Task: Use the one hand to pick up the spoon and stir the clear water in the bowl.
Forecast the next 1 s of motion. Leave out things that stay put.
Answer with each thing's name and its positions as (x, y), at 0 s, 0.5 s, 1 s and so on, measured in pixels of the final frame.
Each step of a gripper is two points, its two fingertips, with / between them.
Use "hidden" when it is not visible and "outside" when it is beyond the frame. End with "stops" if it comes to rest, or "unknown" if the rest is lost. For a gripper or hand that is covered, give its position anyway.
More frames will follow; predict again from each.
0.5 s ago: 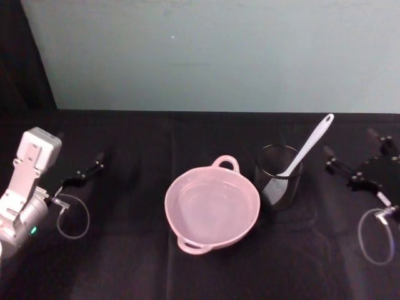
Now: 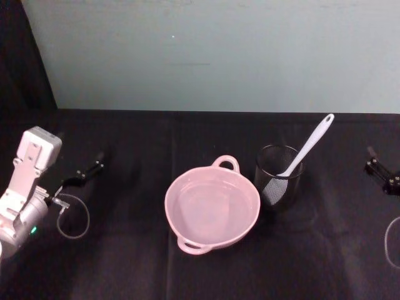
robot's right gripper: (368, 154)/outside (361, 164)/outside (349, 167)/(390, 158)

